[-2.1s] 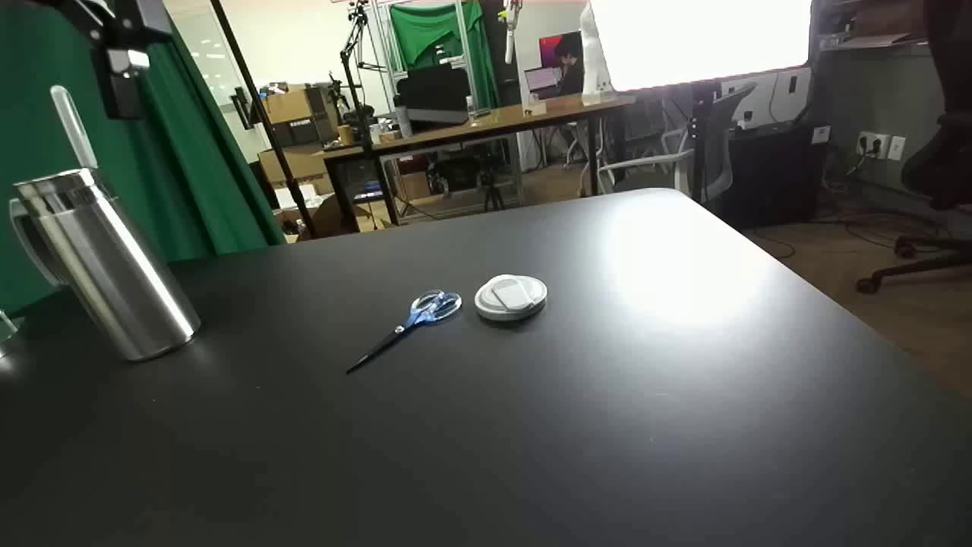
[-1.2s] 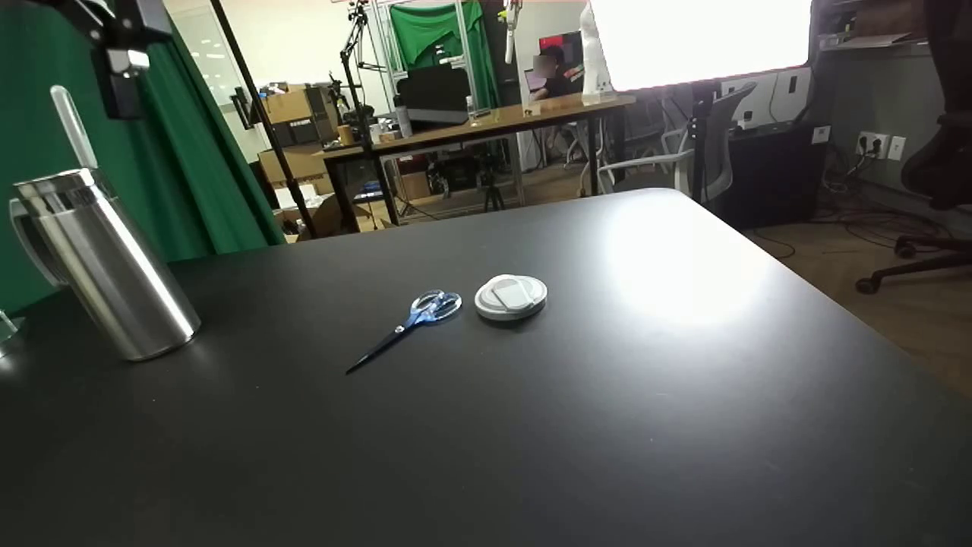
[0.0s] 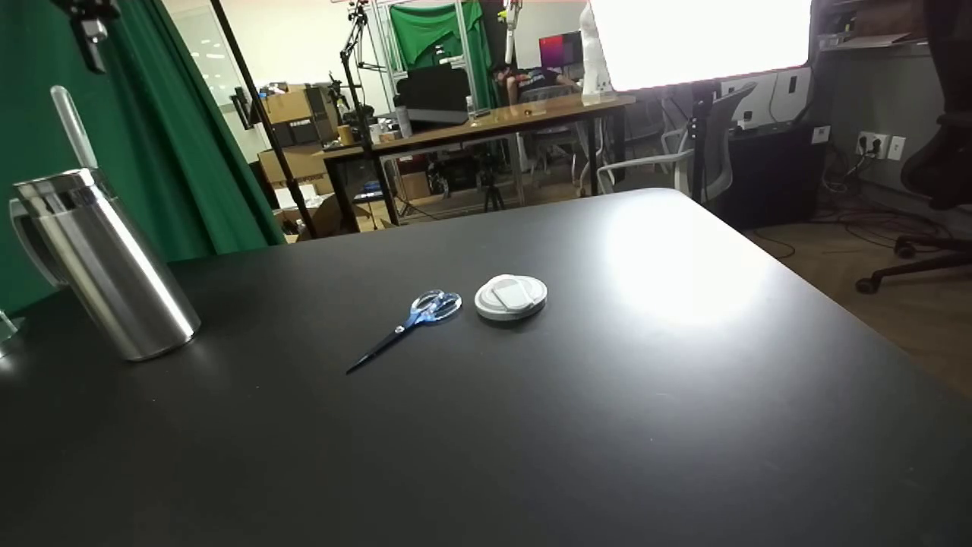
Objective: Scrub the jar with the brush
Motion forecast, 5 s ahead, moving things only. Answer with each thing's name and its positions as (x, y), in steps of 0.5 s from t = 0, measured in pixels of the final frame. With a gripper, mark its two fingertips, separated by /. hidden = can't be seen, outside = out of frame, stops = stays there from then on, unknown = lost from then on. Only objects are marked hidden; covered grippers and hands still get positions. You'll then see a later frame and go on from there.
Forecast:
stainless steel jar: (108, 264) (108, 264) (108, 264) (108, 264) (108, 264) (108, 264) (108, 264) (110, 263) (126, 257) (131, 255) (135, 253)
white bottle brush: (108, 210) (108, 210) (108, 210) (108, 210) (108, 210) (105, 206) (101, 199) (86, 169) (57, 112) (50, 96) (89, 157)
black robot gripper: (90, 70)/(100, 73) (10, 98)/(127, 90) (5, 113)/(123, 108) (18, 121)/(113, 118) (35, 126)/(102, 125) (46, 119)/(89, 119) (53, 105)/(76, 104) (24, 52)/(43, 49) outside outside (33, 46)/(53, 43)

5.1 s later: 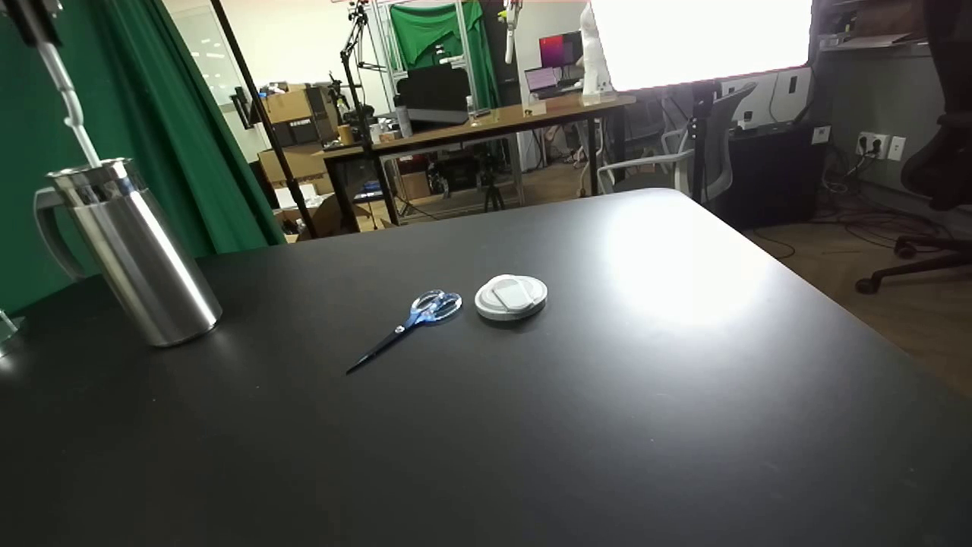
stainless steel jar: (135, 252) (149, 256) (150, 257) (150, 257) (150, 257) (156, 257) (162, 257) (165, 257) stops
white bottle brush: (96, 167) (127, 198) (123, 191) (86, 142) (49, 87) (80, 127) (111, 168) (129, 189) (130, 181) (100, 125) (68, 81)
black robot gripper: (33, 46)/(53, 43) (77, 107)/(97, 102) (70, 99)/(90, 94) (11, 14)/(32, 9) outside outside (53, 61)/(74, 56) (62, 68)/(83, 64) (63, 59)/(83, 54) (42, 21)/(64, 17) outside

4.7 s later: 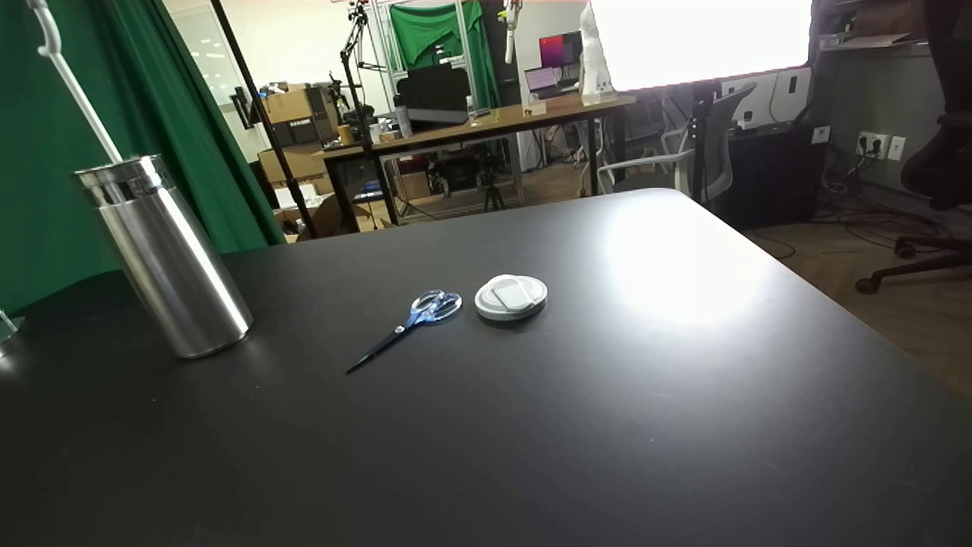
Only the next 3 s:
stainless steel jar: (166, 258) (174, 251) (178, 251) (180, 252) (185, 252) stops
white bottle brush: (82, 100) (55, 63) (65, 76) (108, 128) (146, 166) (151, 176) (155, 187)
black robot gripper: outside outside outside outside (79, 44)/(105, 39) (81, 53)/(122, 50) (83, 63)/(138, 61)

